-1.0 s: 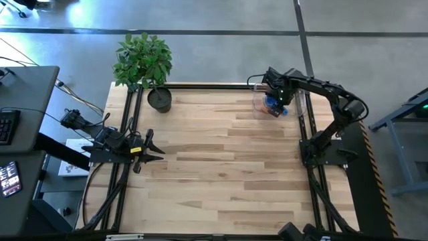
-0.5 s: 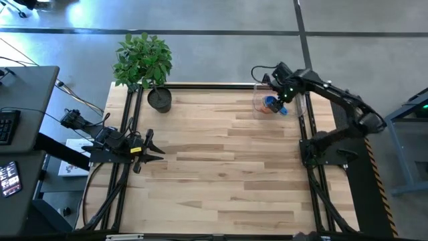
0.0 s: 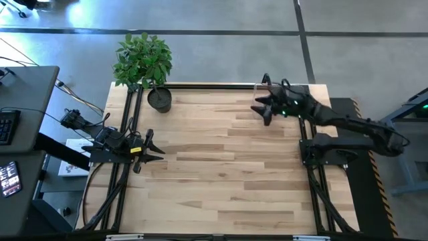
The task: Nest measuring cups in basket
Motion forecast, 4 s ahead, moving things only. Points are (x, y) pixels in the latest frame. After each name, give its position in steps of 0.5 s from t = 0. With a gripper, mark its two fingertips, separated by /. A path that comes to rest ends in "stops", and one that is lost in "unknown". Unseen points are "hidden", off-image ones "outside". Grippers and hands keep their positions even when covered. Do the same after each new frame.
robot's right gripper: (251, 106)/(255, 100) (261, 117)/(264, 109) (269, 118)/(272, 110) (268, 123)/(271, 115) (267, 126)/(269, 119) stops

